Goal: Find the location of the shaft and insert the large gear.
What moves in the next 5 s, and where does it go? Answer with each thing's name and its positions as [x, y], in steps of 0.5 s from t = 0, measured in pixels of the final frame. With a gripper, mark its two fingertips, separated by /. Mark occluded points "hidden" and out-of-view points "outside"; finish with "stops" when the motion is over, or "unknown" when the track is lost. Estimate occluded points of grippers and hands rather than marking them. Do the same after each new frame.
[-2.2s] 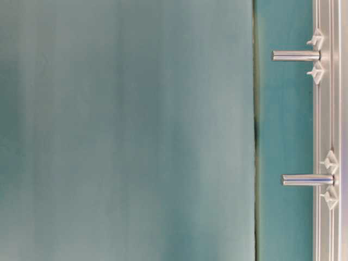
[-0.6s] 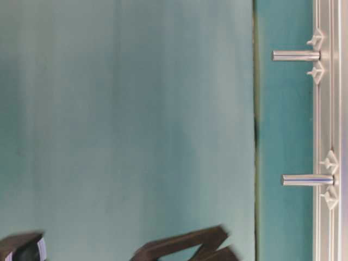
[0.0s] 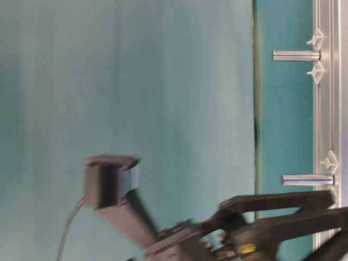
large blue gear: hidden hidden hidden hidden hidden hidden hidden hidden [284, 130] [227, 88] [253, 69]
robot's left gripper: [307, 175]/[347, 191] outside outside outside outside outside outside [336, 153]/outside [210, 113]/[224, 114] [181, 83]/[192, 73] [204, 56]/[221, 44]

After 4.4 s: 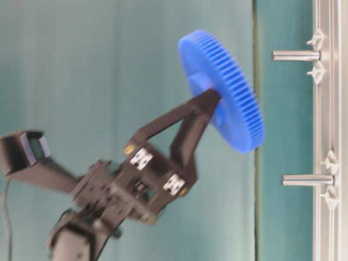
large blue gear: [221, 91] [247, 73] [273, 54] [274, 52] [272, 53] [272, 53] [294, 54] [309, 54] stops
robot's left gripper: [174, 89]/[184, 82] [202, 60]/[217, 48] [232, 42]/[254, 29] [233, 46]/[253, 32] [234, 45]/[254, 31] [235, 47]/[254, 32] [236, 49]/[257, 31] [231, 44]/[252, 25] [217, 41]/[235, 20] [184, 56]/[190, 34] [154, 72]/[147, 51]

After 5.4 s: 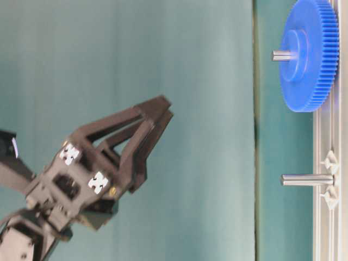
robot's left gripper: [144, 100]/[136, 85] [122, 128]/[108, 120] [124, 150]/[110, 148] [132, 163]/[119, 165] [130, 179]/[116, 186] [133, 187]/[119, 196] [133, 190]/[120, 200] [131, 191]/[118, 201] [136, 192]/[125, 200] stops

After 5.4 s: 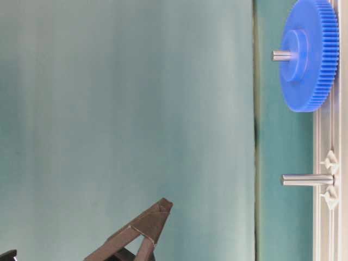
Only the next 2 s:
robot's left gripper: [139, 193]/[128, 201] [150, 198]/[142, 207] [157, 202]/[151, 212] stops

